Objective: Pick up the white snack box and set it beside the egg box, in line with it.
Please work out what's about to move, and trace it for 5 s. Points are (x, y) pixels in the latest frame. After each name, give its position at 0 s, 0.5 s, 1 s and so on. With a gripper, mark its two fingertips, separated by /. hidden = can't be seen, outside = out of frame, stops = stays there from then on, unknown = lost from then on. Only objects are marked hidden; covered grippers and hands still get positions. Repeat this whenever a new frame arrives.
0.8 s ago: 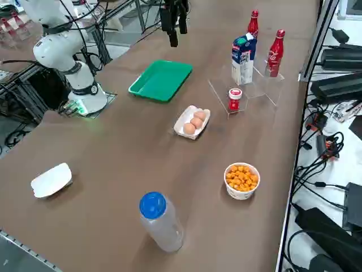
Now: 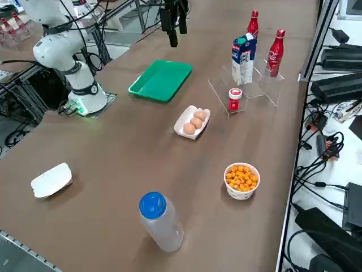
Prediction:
white snack box: (51, 180) (51, 180) (51, 180) (51, 180) (51, 180) (51, 180) (51, 180) (52, 180) (54, 182) (55, 178) (67, 172)
gripper: (174, 47)/(184, 34) (172, 47)/(182, 35) (163, 50)/(174, 38) (118, 67)/(136, 55) (77, 120)/(101, 109) (59, 154)/(81, 143) (62, 174)/(81, 163) (63, 180)/(80, 170) (71, 177)/(74, 175) (71, 174)/(71, 173) (83, 153)/(84, 152)

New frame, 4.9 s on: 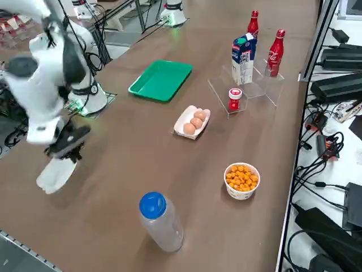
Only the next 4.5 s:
white snack box: (57, 174) (99, 167) (142, 159) (165, 157) stops
gripper: (76, 160)/(76, 160) (131, 132)/(131, 132) (171, 140)/(172, 140) (178, 149)/(178, 149) (179, 152)/(180, 150) (176, 149)/(185, 140) (177, 113)/(191, 101) (170, 77)/(183, 63) (176, 33)/(183, 19) (180, 32)/(187, 21)

